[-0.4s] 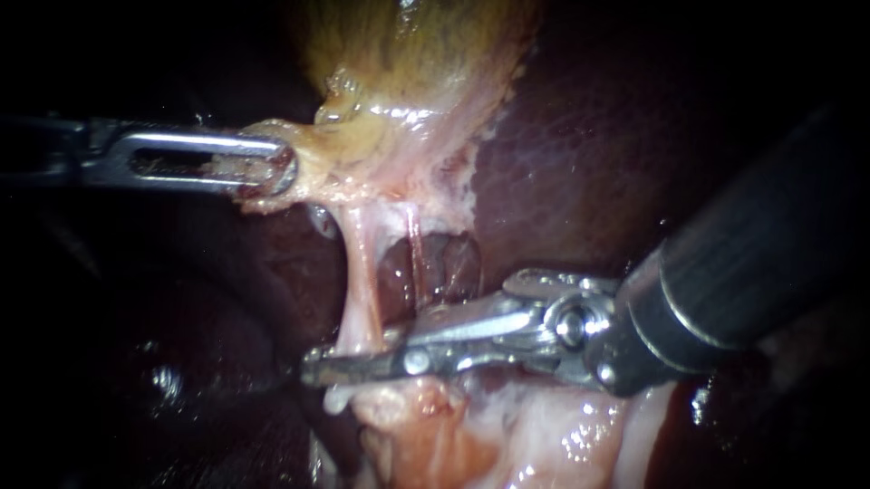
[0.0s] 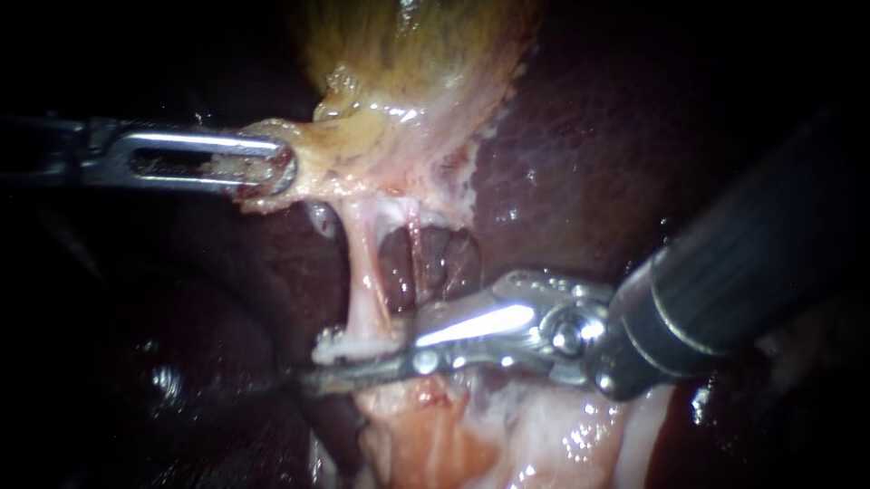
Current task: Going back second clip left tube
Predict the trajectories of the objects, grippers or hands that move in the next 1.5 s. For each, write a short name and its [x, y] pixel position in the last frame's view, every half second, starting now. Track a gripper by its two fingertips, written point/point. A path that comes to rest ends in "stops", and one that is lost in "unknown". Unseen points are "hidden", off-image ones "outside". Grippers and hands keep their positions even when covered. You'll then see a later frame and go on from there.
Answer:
white plastic clip: [356, 348] [370, 318] [372, 319] [377, 319]
pale pink duct: [368, 283] [377, 278] [378, 279] [387, 282]
left gripper: [295, 164]/[291, 181] [292, 164]/[290, 181] [300, 166]/[296, 182] [333, 171]/[328, 186]
right gripper: [324, 342]/[300, 384] [374, 261]/[347, 330] [499, 235]/[490, 316] [549, 224]/[549, 311]

